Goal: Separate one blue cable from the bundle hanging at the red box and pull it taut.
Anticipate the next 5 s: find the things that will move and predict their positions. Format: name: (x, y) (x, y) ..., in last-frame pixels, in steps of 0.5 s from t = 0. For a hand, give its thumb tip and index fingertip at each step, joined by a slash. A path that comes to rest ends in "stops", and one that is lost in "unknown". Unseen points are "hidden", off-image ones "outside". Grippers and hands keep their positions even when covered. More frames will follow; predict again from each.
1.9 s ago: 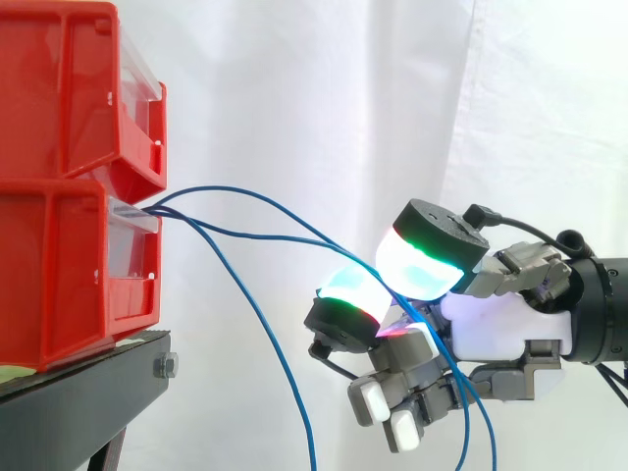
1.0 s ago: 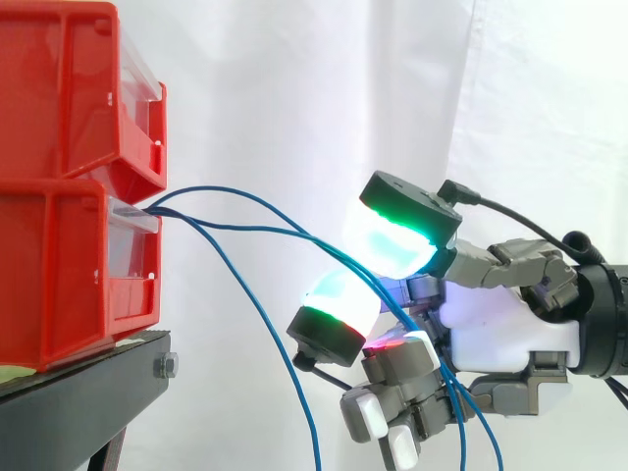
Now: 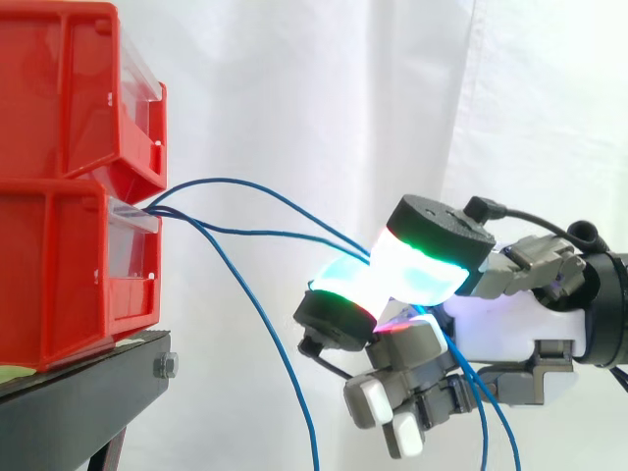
blue cable: (377, 261) (381, 254) (386, 248) (389, 247) (393, 248) (396, 249) (392, 249) (391, 241) (391, 239) (390, 245) (387, 245)
blue cable: (363, 259) (367, 252) (370, 245) (375, 243) (380, 243) (385, 242) (385, 247) (392, 253) (384, 251) (377, 251) (376, 251)
five-fingered robot hand: (406, 287)/(359, 271) (409, 280)/(363, 265) (412, 273)/(366, 259) (408, 260)/(369, 255) (403, 246)/(371, 251) (398, 232)/(373, 247) (403, 241)/(373, 248) (413, 255)/(372, 248) (406, 242)/(370, 247) (395, 228)/(370, 245) (391, 232)/(369, 247)

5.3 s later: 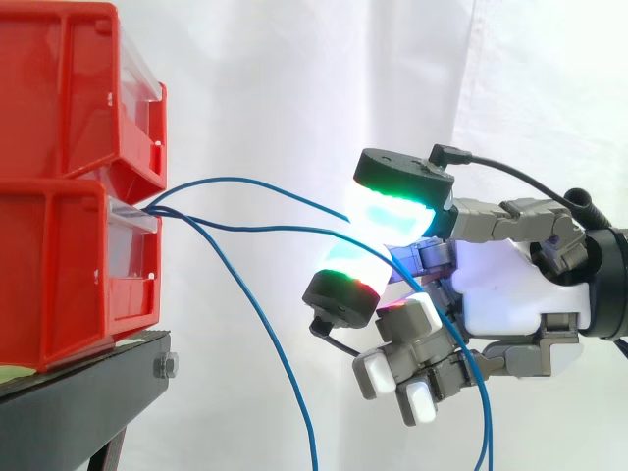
blue cable: (381, 242) (383, 245) (386, 249) (383, 246) (390, 251) (387, 247) (382, 243) (382, 243) (390, 250) (397, 254) (400, 244)
blue cable: (377, 253) (374, 256) (374, 256) (375, 257) (374, 257) (373, 256) (373, 256) (374, 256) (373, 256) (366, 260) (329, 279)
five-fingered robot hand: (387, 230)/(367, 250) (388, 226)/(367, 250) (383, 228)/(368, 249) (386, 223)/(368, 249) (381, 227)/(368, 250) (384, 209)/(368, 250) (382, 211)/(367, 250) (376, 227)/(366, 250) (379, 228)/(366, 251) (383, 228)/(368, 250) (392, 223)/(376, 246)

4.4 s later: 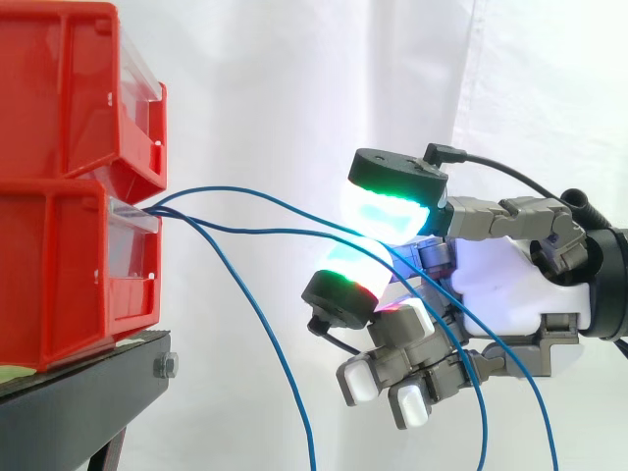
blue cable: (396, 256) (399, 246) (402, 236) (405, 227) (409, 227) (413, 227) (412, 227) (402, 228) stops
blue cable: (373, 256) (336, 275) (300, 295) (263, 314) (276, 311) (289, 309) stops
five-fingered robot hand: (382, 229)/(366, 251) (391, 224)/(374, 247) (399, 219)/(382, 242) (408, 214)/(391, 237) (410, 213)/(392, 236) (412, 212)/(394, 234) (412, 214)/(394, 235) (412, 217)/(396, 239) stops

